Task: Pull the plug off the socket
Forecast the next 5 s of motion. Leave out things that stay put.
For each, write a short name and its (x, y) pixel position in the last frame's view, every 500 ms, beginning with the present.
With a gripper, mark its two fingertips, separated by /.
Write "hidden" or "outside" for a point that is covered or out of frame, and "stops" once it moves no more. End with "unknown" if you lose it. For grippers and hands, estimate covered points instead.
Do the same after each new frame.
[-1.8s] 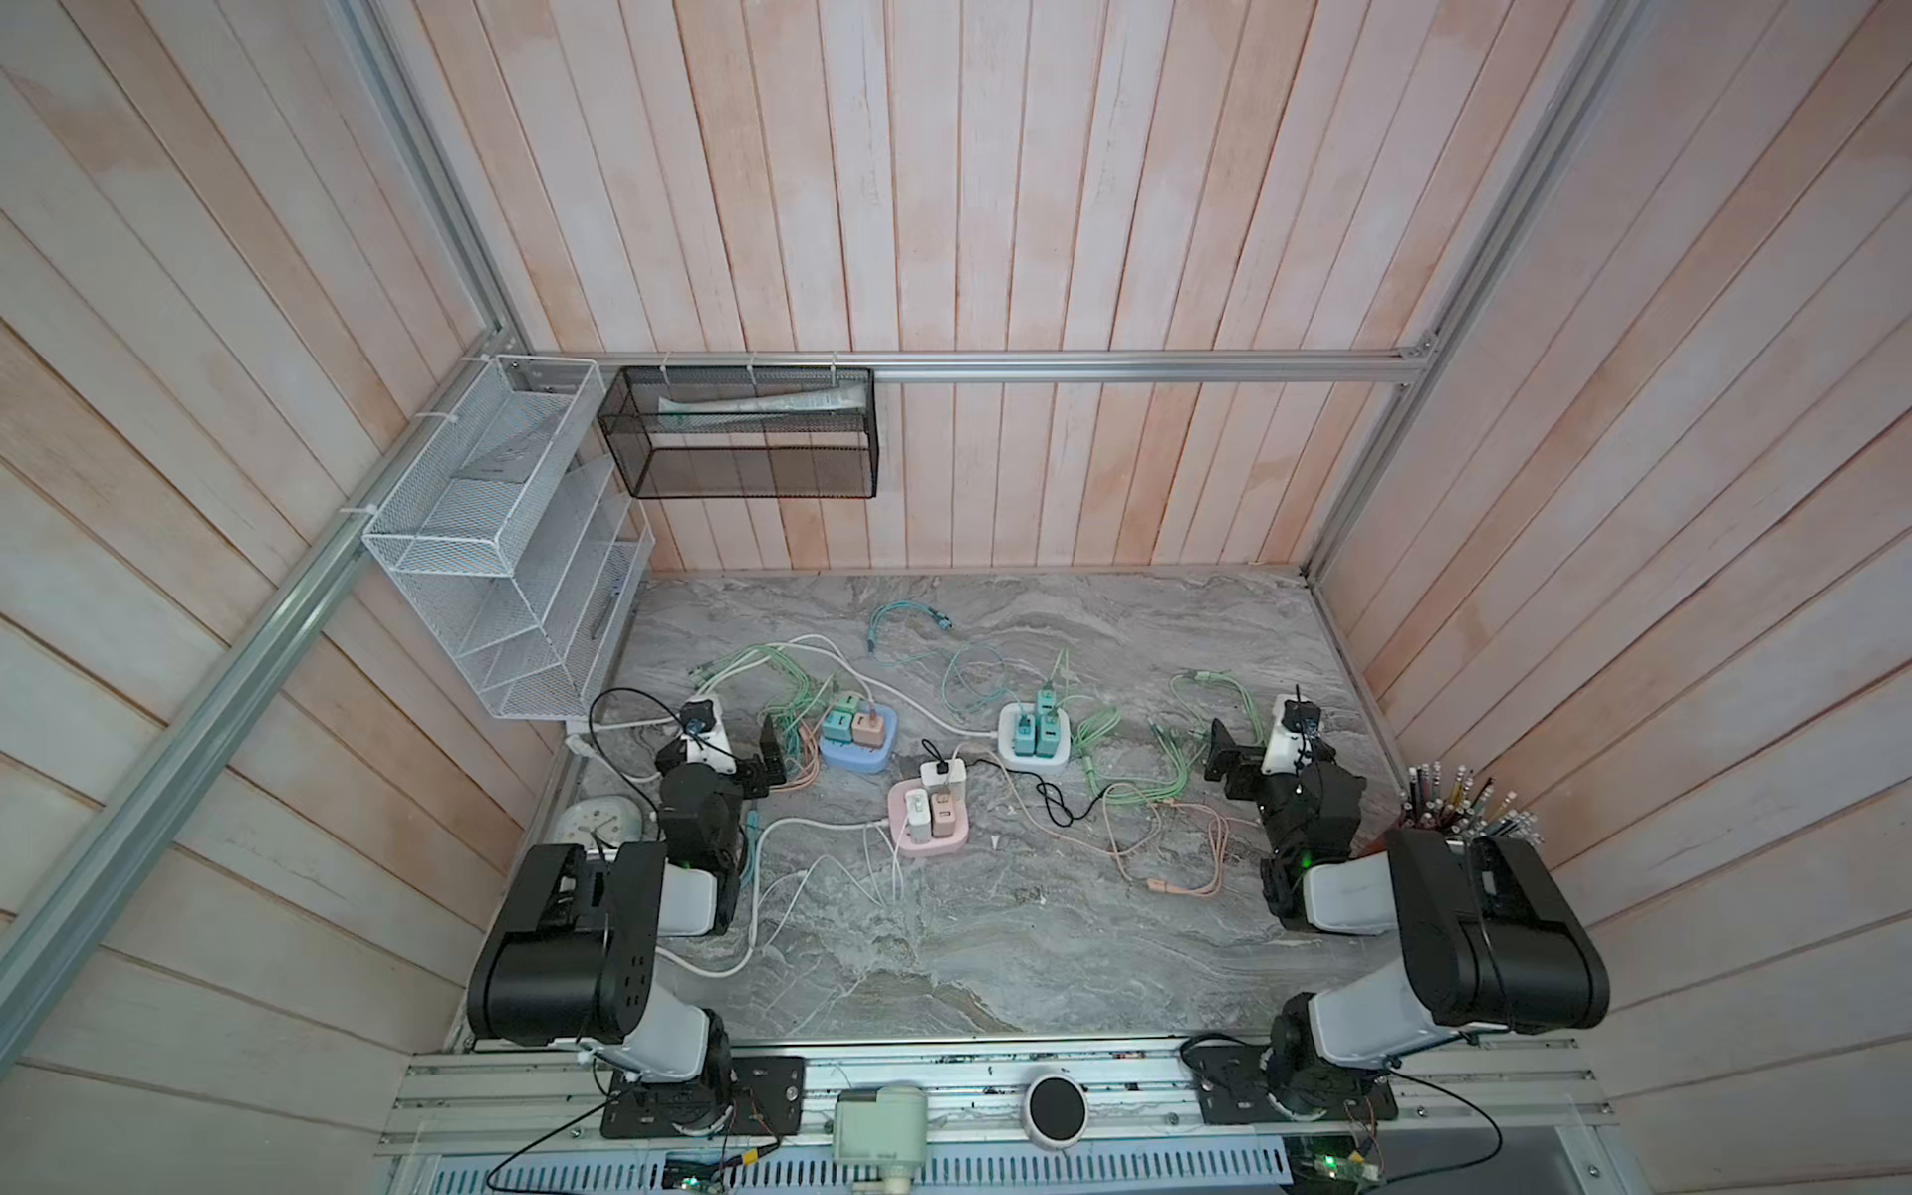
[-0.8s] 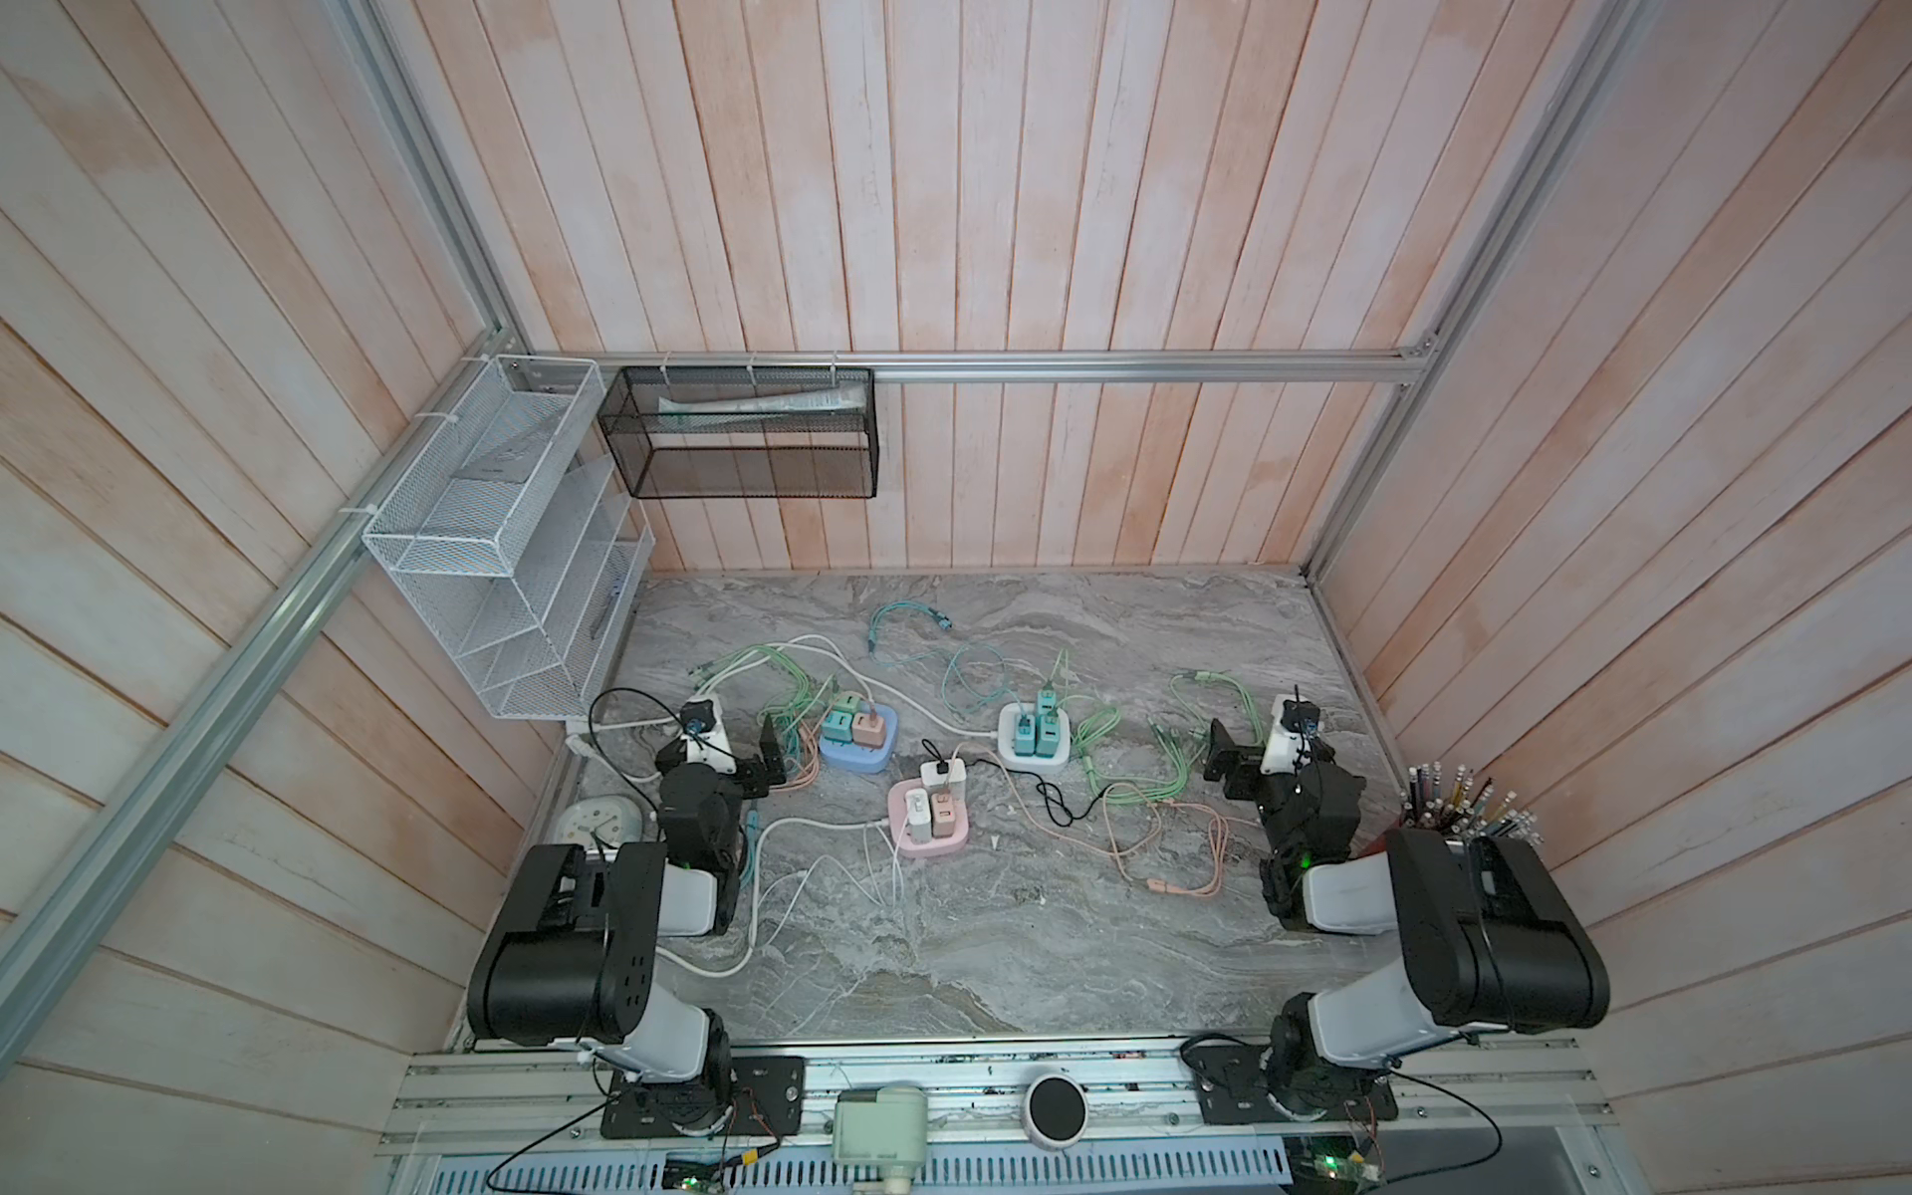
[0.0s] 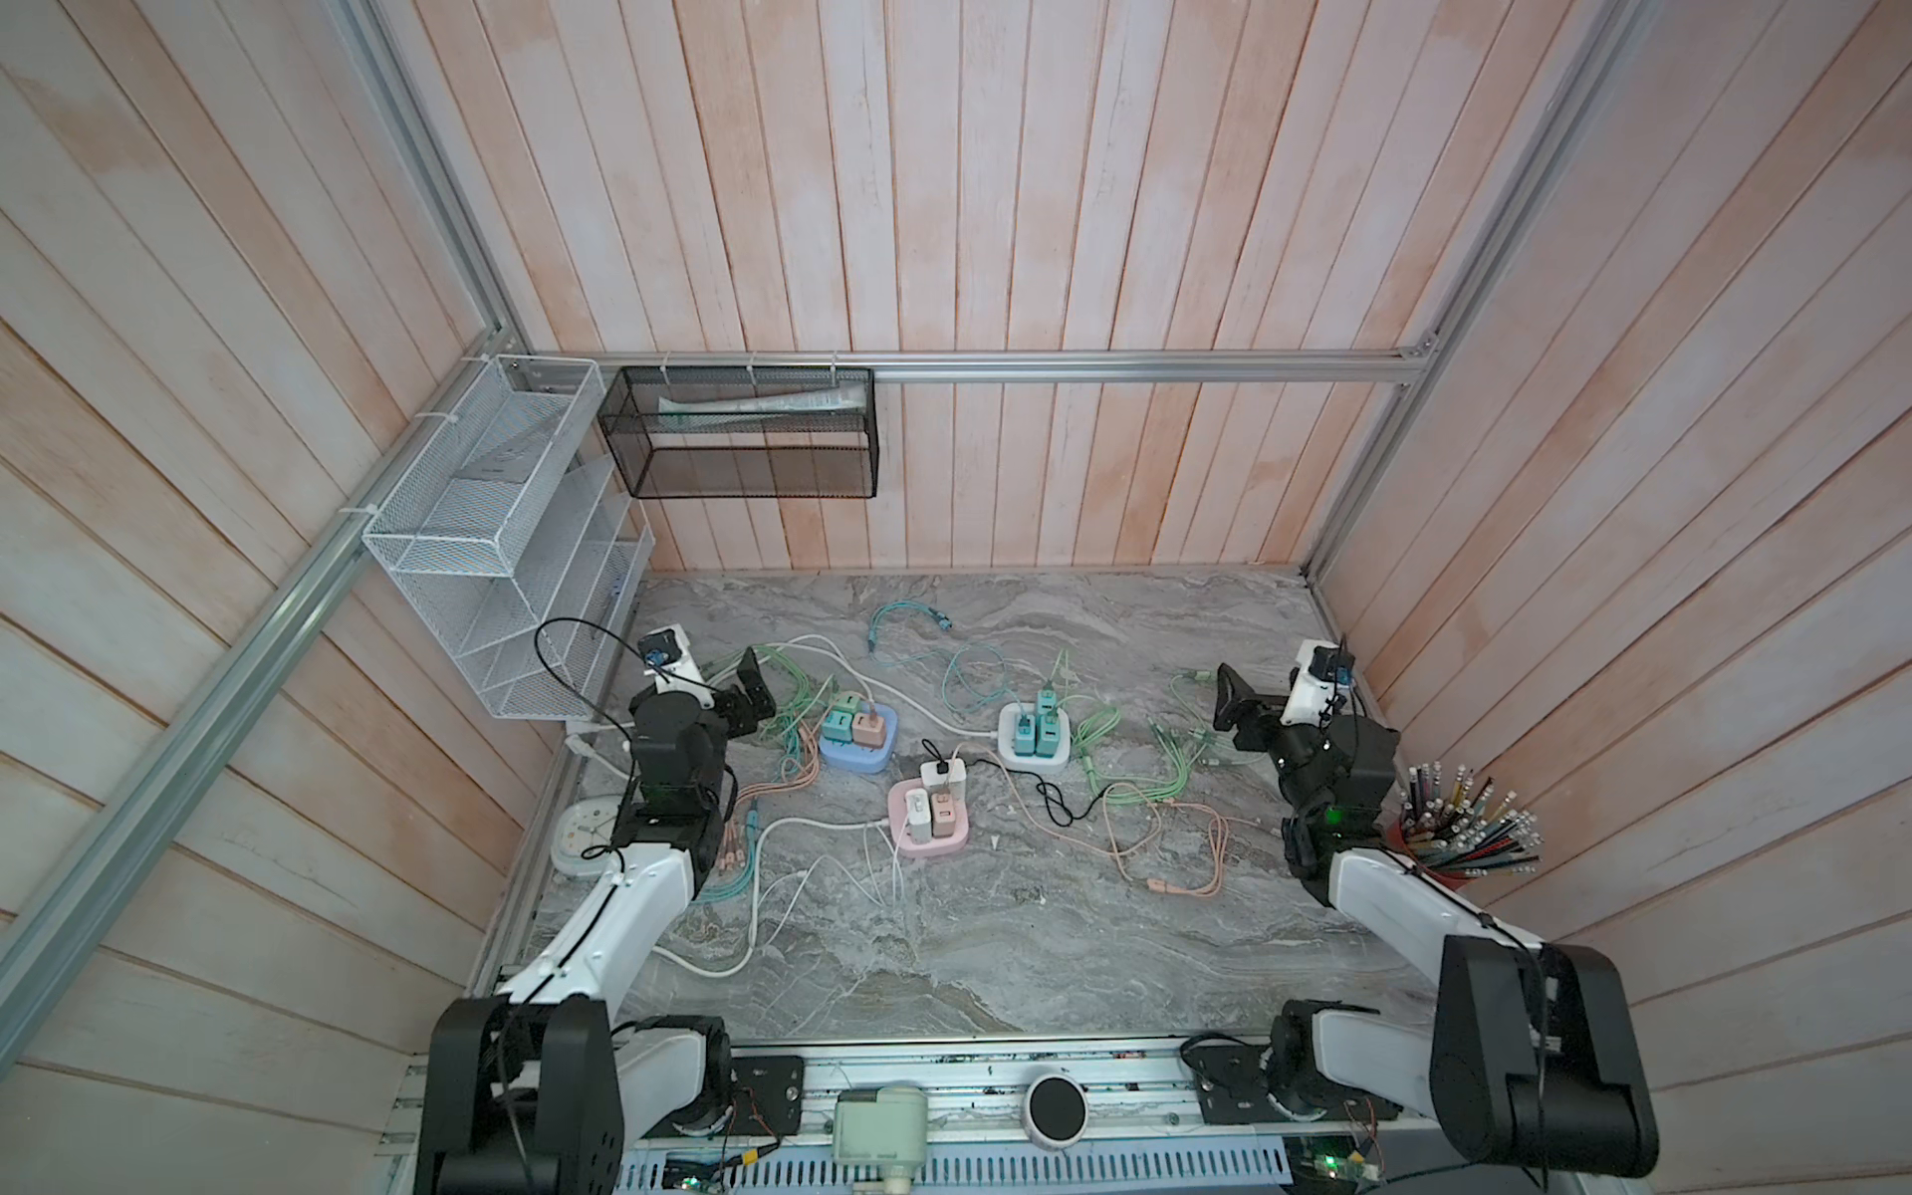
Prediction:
pink power strip: (929, 816) (929, 816) (929, 816) (929, 816) (947, 814) (965, 812) (983, 810) stops
white plug with white cable: (917, 807) (917, 807) (917, 807) (917, 807) (937, 805) (957, 803) (977, 801) (977, 801) (979, 801) stops
pink plug: (944, 810) (944, 810) (944, 810) (944, 810) (964, 806) (984, 802) (1004, 798) stops
white adapter with black cable: (941, 774) (941, 774) (941, 774) (941, 774) (957, 771) (973, 768) (989, 765) stops
robot's left gripper: (676, 674)/(751, 653) (770, 739)/(847, 740) (837, 793)/(905, 809) (889, 820)/(940, 841) (919, 819)/(962, 842) (964, 813)/(1005, 839) (944, 801)/(986, 829) (936, 801)/(976, 831) (960, 796)/(994, 829) (977, 807)/(1001, 833) (988, 804)/(1010, 830)
robot's right gripper: (1223, 667)/(1287, 672) (1071, 738)/(1111, 722) (1018, 790)/(1047, 779) (1010, 797)/(1036, 789) (1026, 787)/(1053, 780) (1043, 785)/(1070, 780) (1027, 797)/(1042, 794) (1015, 791)/(1029, 788) stops

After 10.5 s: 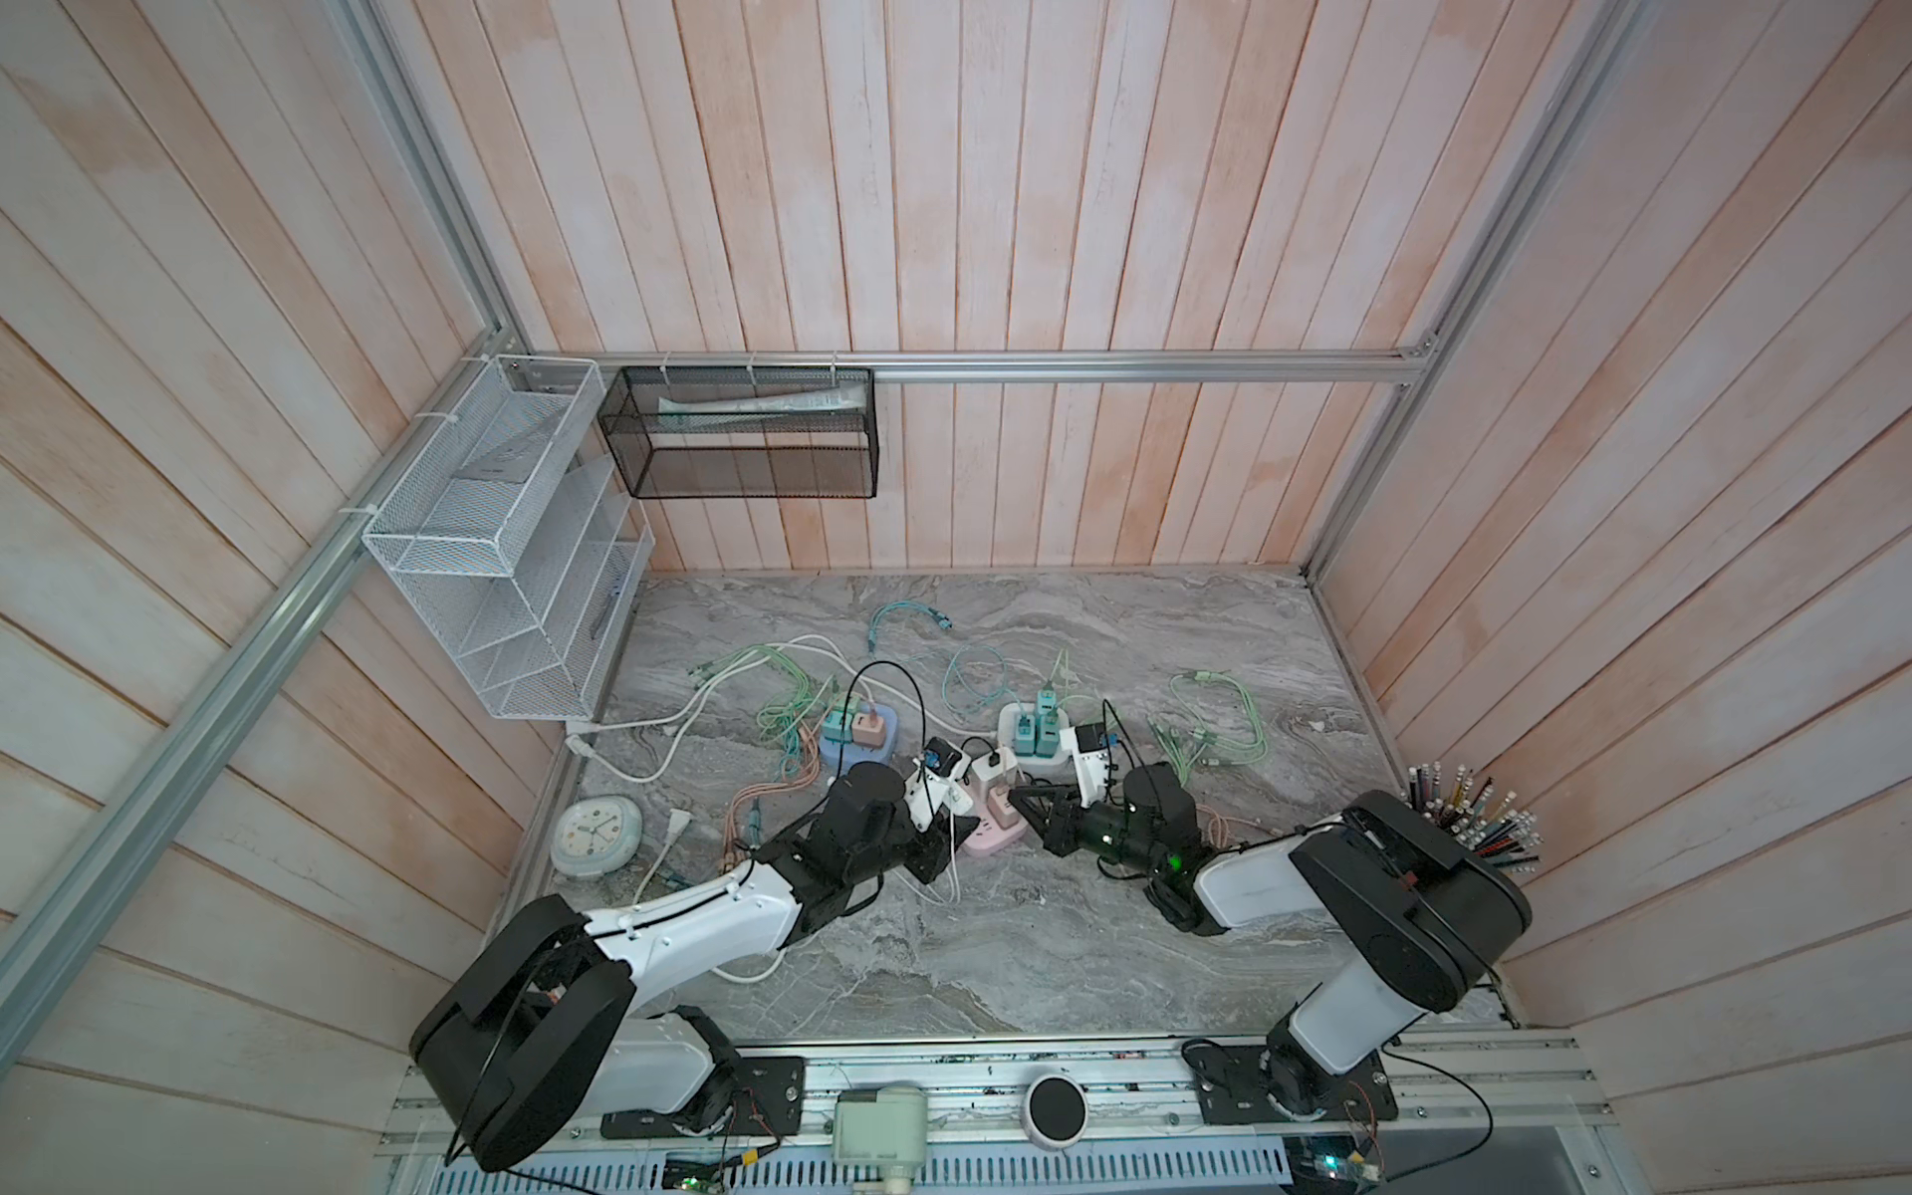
white plug with white cable: (959, 798) (923, 804) (917, 804) hidden hidden hidden hidden hidden hidden hidden hidden
robot's left gripper: (949, 798)/(976, 821) (912, 806)/(941, 823) (903, 810)/(933, 822) (899, 807)/(929, 816) (896, 799)/(927, 808) (890, 810)/(922, 819) (890, 813)/(936, 828) (882, 807)/(933, 824) (875, 789)/(932, 806) (915, 801)/(966, 822) (925, 807)/(974, 828)
robot's right gripper: (1012, 798)/(1016, 797) (1011, 798)/(1014, 797) (1011, 798)/(1015, 797) (1011, 798)/(1014, 797) (1010, 797)/(1014, 796) (1010, 797)/(1013, 796) (1010, 797)/(1013, 796) (1011, 797)/(1014, 796) (1014, 806)/(1022, 803) (1025, 810)/(1034, 807) (1036, 823)/(1052, 817)

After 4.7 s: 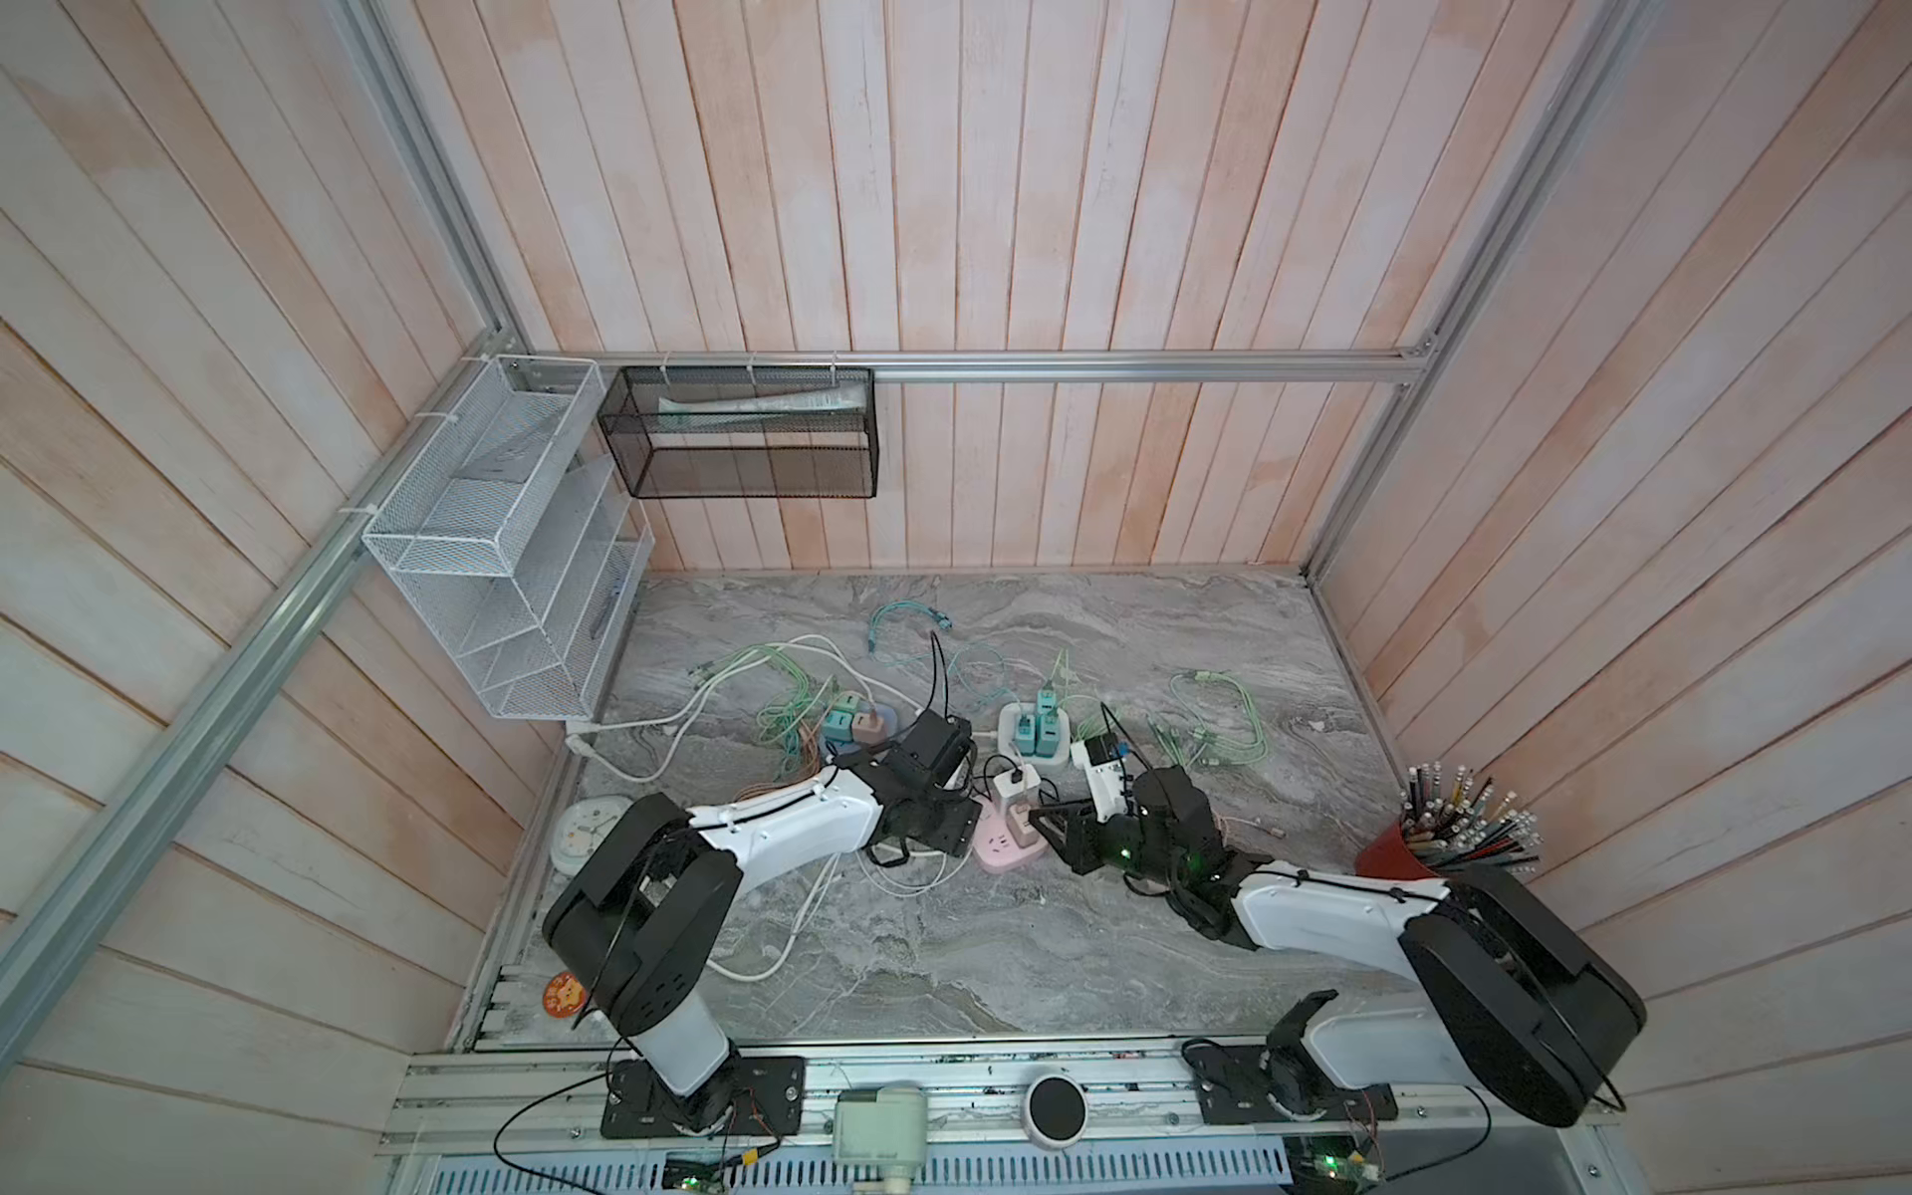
robot's left gripper: (920, 808)/(969, 828) (928, 807)/(977, 826) (934, 808)/(982, 826) (934, 810)/(982, 828) (929, 799)/(979, 816) (924, 798)/(975, 815) (927, 795)/(979, 813) (940, 808)/(990, 827) (951, 808)/(991, 824) (959, 807)/(993, 819) (967, 806)/(998, 817)

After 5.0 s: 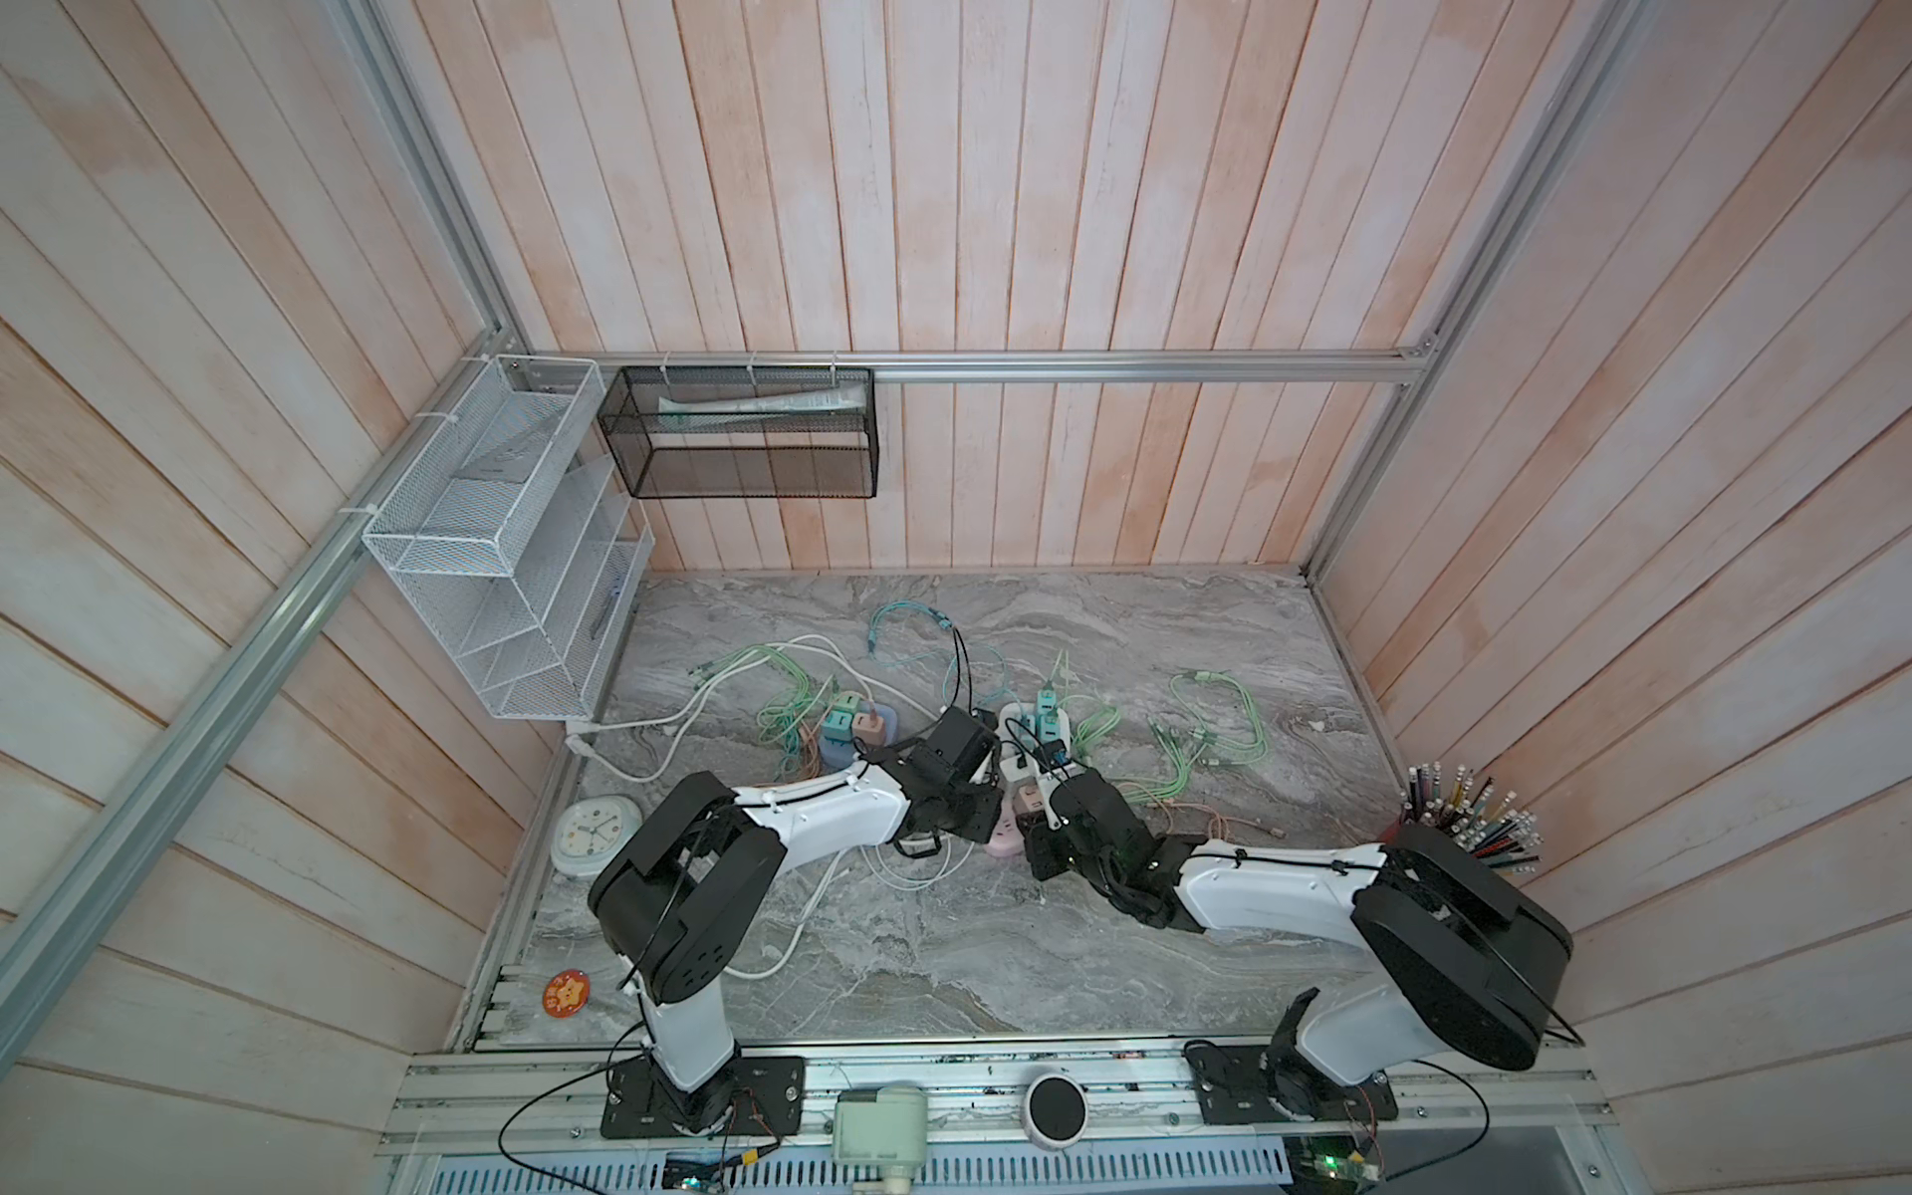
pink plug: (1028, 798) (1031, 798) hidden hidden hidden hidden hidden hidden hidden (1079, 807) (1102, 822)
robot's right gripper: (1019, 819)/(1033, 814) (1023, 818)/(1037, 813) (1026, 814)/(1041, 810) (1029, 815)/(1044, 811) (1030, 815)/(1045, 811) (1036, 817)/(1052, 814) (1032, 813)/(1047, 809) (1032, 808)/(1048, 805) (1023, 796)/(1039, 793) (1068, 817)/(1083, 815) (1107, 834)/(1121, 836)

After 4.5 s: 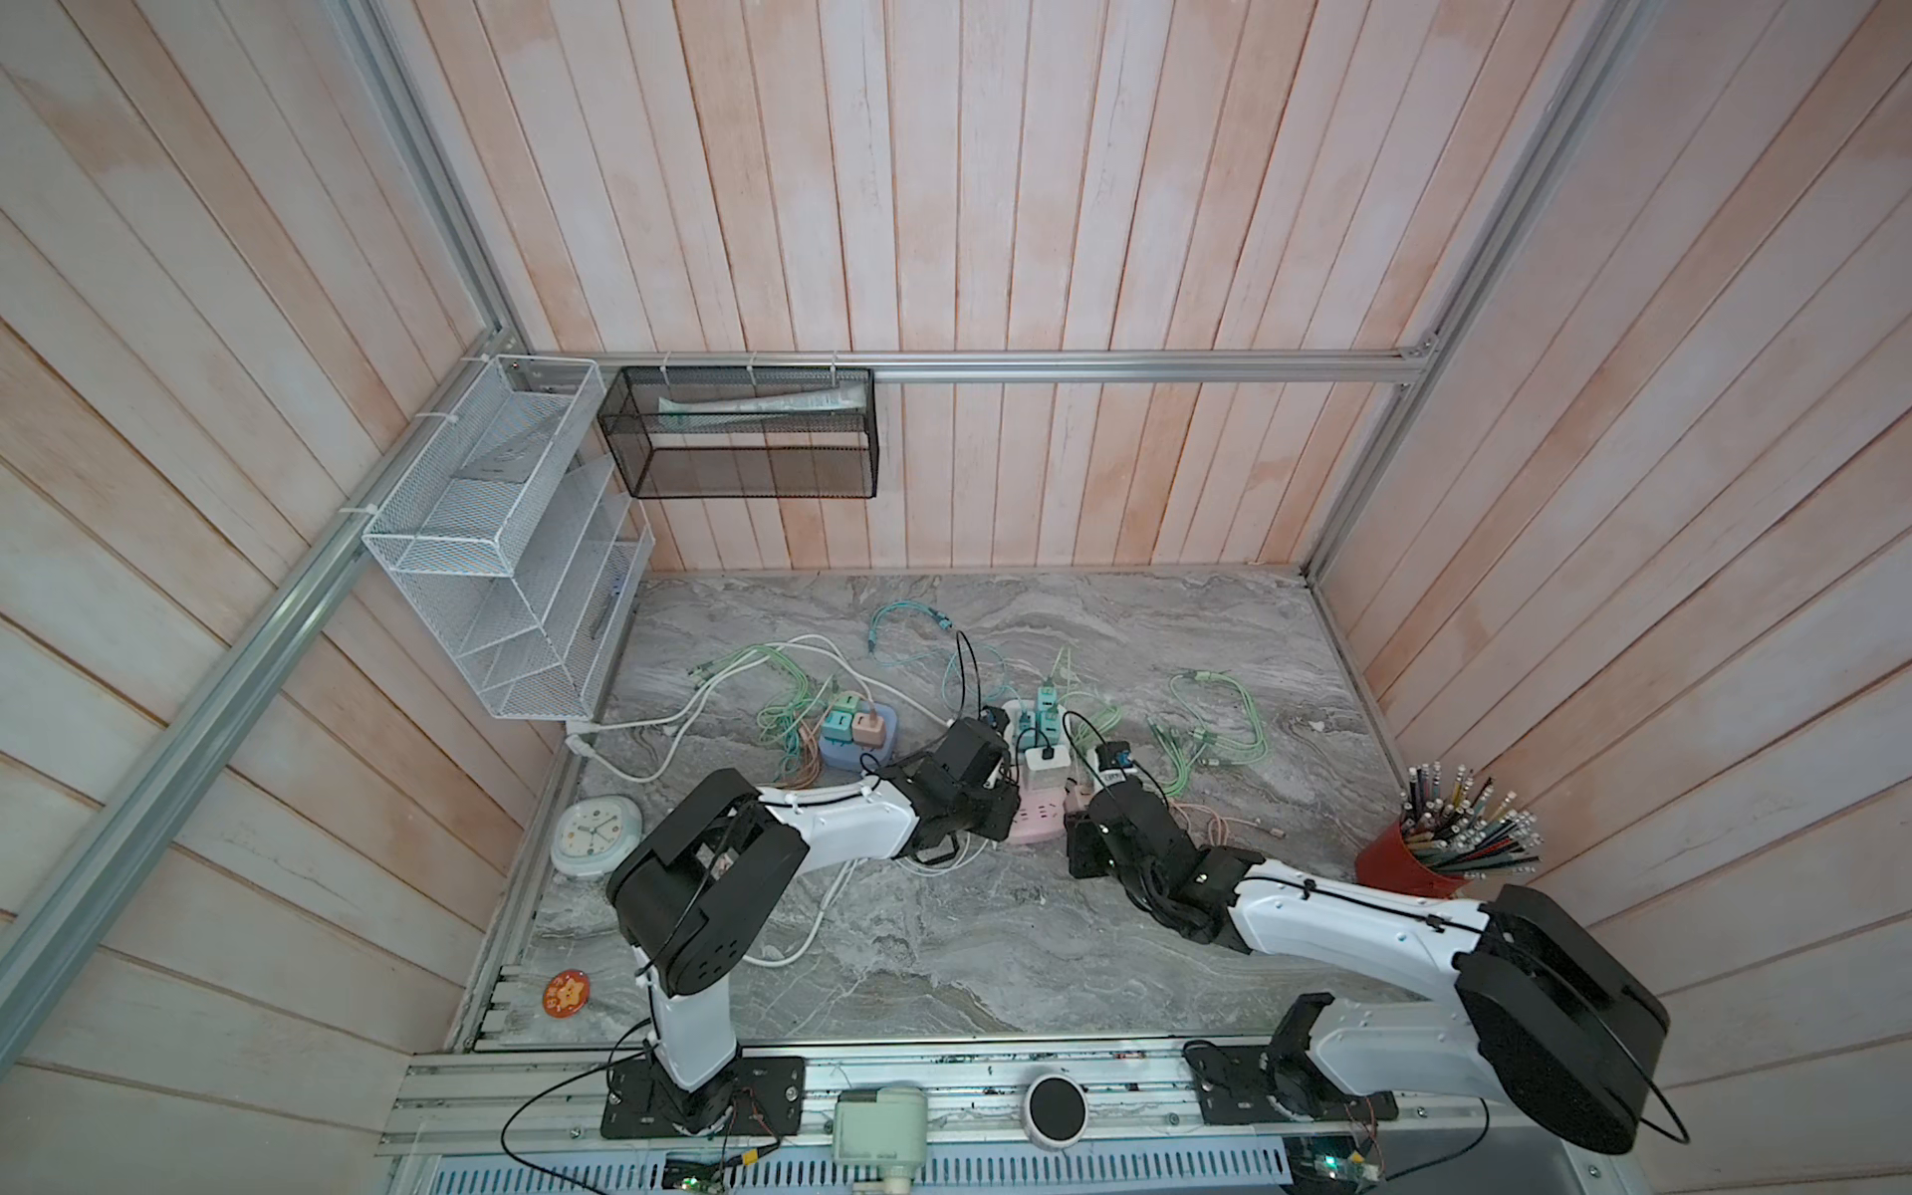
pink plug: (1079, 807) (1102, 822) (1125, 836) (1142, 835) (1150, 825) hidden hidden hidden hidden hidden hidden
robot's left gripper: (985, 798)/(1016, 808) (983, 800)/(1014, 811) (978, 803)/(1010, 814) (973, 807)/(1005, 818) (970, 811)/(1002, 822) (967, 821)/(999, 832) stops
robot's right gripper: (1068, 817)/(1083, 815) (1107, 834)/(1121, 836) (1117, 831)/(1138, 836) (1139, 823)/(1182, 839) (1099, 828)/(1146, 828) (1036, 807)/(1088, 794) (1016, 795)/(1063, 781) stops

